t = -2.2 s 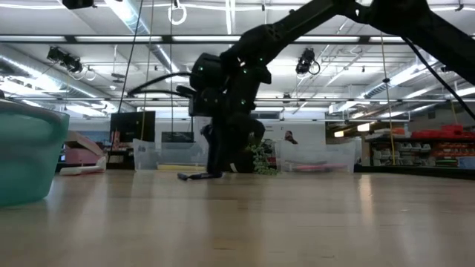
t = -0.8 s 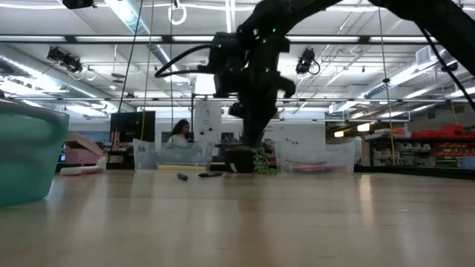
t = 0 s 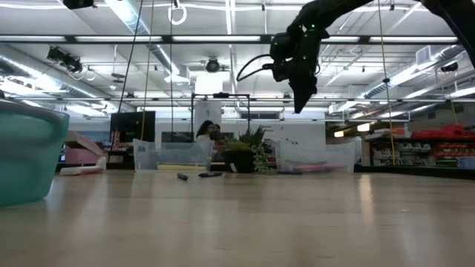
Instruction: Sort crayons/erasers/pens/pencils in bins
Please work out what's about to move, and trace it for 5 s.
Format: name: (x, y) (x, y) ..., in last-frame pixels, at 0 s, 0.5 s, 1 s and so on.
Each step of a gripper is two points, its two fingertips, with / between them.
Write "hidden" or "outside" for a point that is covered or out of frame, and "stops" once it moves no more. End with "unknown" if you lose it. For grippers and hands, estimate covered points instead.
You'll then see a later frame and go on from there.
clear plastic bin with pink pens: (315, 157) (315, 157) (315, 157) (316, 157) (323, 157) (323, 157) (317, 157) (316, 157) (329, 157) (347, 157) (353, 157)
dark blue pen: (306, 166) (306, 166) (306, 166) (308, 166) (314, 166) (314, 166) (309, 166) (307, 166) (320, 166) (338, 166) (344, 166)
robot's left gripper: (123, 3)/outside (124, 6)/(125, 3) (124, 6)/(125, 3) (124, 6)/(125, 3) (125, 7)/(126, 5) (124, 6)/(126, 3) (125, 5)/(126, 2) outside (133, 1)/outside (151, 10)/(152, 8) outside
robot's right gripper: (296, 112)/(296, 113) (274, 109)/(278, 112) (289, 160)/(298, 162) (272, 155)/(282, 158) (286, 158)/(296, 160) (284, 149)/(294, 149) (266, 134)/(276, 136) (263, 134)/(272, 137) (272, 144)/(281, 146) (301, 144)/(310, 144) (276, 139)/(280, 141)

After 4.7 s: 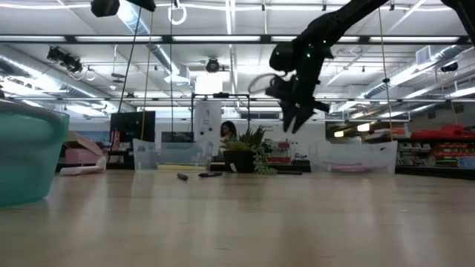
robot's left gripper: (154, 12)/(156, 10) outside outside outside outside outside outside outside outside stops
robot's right gripper: (286, 133)/(294, 134) (275, 142)/(280, 143) (269, 158)/(273, 159) (276, 169)/(280, 169) (286, 178)/(288, 177) (284, 175)/(284, 175) (275, 116)/(275, 116) (275, 162)/(280, 163) (281, 171)/(286, 171) (285, 178)/(289, 178) (285, 178)/(287, 178)

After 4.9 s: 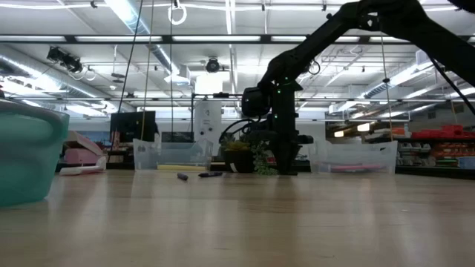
dark pen: (285, 174) (295, 153) (304, 132) (316, 118) (336, 132) (348, 165) stops
robot's left gripper: outside outside outside outside outside outside outside outside (154, 31)/(160, 21) (198, 96)/(211, 87) (186, 160)/(204, 158)
robot's right gripper: (285, 179)/(288, 179) (281, 164)/(282, 164) (285, 137)/(286, 137) (321, 117)/(322, 117) (344, 137)/(347, 137) (320, 127)/(330, 131) (234, 80)/(239, 88) (206, 84)/(215, 95) (240, 42)/(249, 52) outside/(296, 5) outside

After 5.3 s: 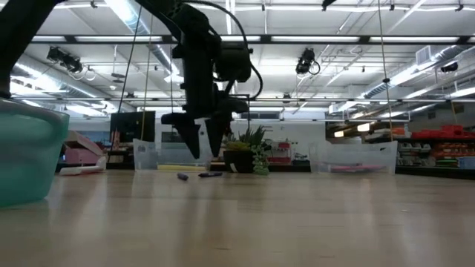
dark purple pen: (210, 175) (210, 175) (210, 175) (215, 174) (229, 154) (260, 54) (272, 1) hidden hidden hidden (295, 4)
robot's left gripper: (198, 157)/(216, 156) (197, 171)/(212, 171) (201, 178)/(212, 178) (205, 179)/(208, 179) (222, 156)/(224, 155) (257, 59)/(259, 56) (273, 2)/outside outside outside outside (271, 5)/outside
robot's right gripper: outside/(323, 7) outside/(322, 8) outside/(322, 8) outside/(322, 8) (317, 0)/(323, 9) outside/(322, 2) outside outside outside outside outside/(282, 2)

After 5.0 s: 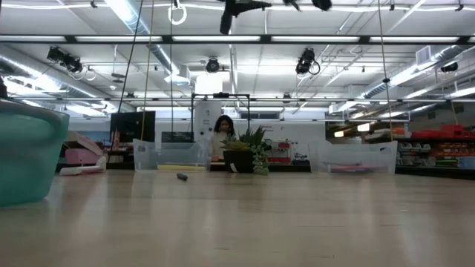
dark purple pen: (295, 4) (332, 79) (347, 117) (348, 140) (352, 168) stops
dark purple pen: (182, 177) (182, 177) (182, 177) (182, 177) (182, 177) (183, 177) (184, 177) (186, 177) (218, 131) (258, 74) (298, 17)
robot's left gripper: (271, 5)/outside (231, 20)/(238, 3) (185, 71)/(200, 63) (182, 95)/(200, 89) (178, 128)/(199, 126) (167, 162)/(191, 164) (175, 174)/(191, 176) (182, 178)/(191, 178) (188, 177)/(191, 177) (251, 116)/(253, 114) (296, 21)/(297, 18)
robot's right gripper: outside/(282, 2) (324, 87)/(326, 88) (337, 120)/(338, 121) (338, 121)/(340, 121) (330, 115)/(335, 118) (326, 79)/(330, 84) (336, 51)/(339, 57) (333, 52)/(337, 58) (331, 54)/(336, 59) (327, 47)/(333, 54) outside/(328, 7)

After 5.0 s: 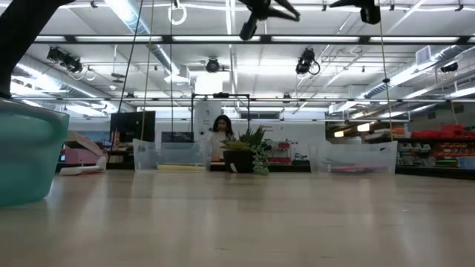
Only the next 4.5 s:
dark purple pen: (298, 17) (299, 12) (301, 8) (303, 3) (321, 55) (339, 107) (348, 144) (349, 165) stops
robot's left gripper: (296, 21)/(297, 18) (300, 6)/(301, 3) (302, 3)/(303, 0) (302, 4)/outside (261, 40)/(267, 32) (218, 7)/outside outside stops
robot's right gripper: outside/(328, 7) outside/(301, 10) outside/(296, 9) (295, 1)/(295, 4) (316, 70)/(318, 72) (337, 127)/(341, 127) (366, 124)/(375, 122) (356, 126)/(364, 125) (371, 136)/(378, 134) (365, 137)/(371, 135)

